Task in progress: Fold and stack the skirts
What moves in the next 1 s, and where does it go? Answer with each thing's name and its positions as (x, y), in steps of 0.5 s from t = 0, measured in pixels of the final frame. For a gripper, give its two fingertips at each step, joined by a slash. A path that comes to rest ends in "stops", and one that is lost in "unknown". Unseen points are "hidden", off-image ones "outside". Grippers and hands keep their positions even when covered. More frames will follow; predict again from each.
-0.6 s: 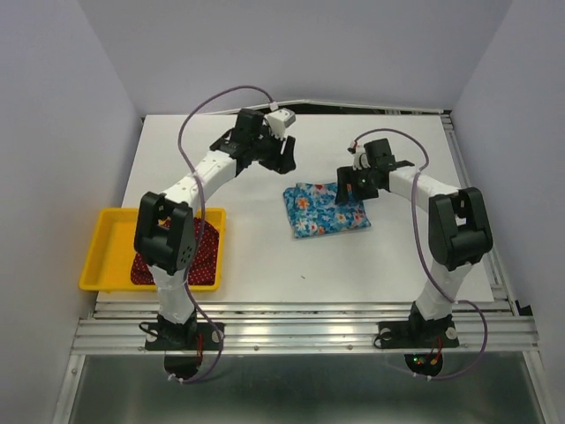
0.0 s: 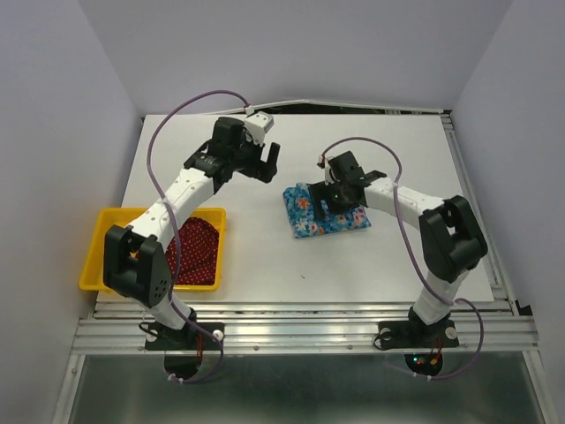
blue floral skirt: (326, 209) (368, 183) (403, 149)
robot's right gripper: (317, 216)/(339, 209) (354, 194)/(378, 189) (399, 154)/(423, 149)

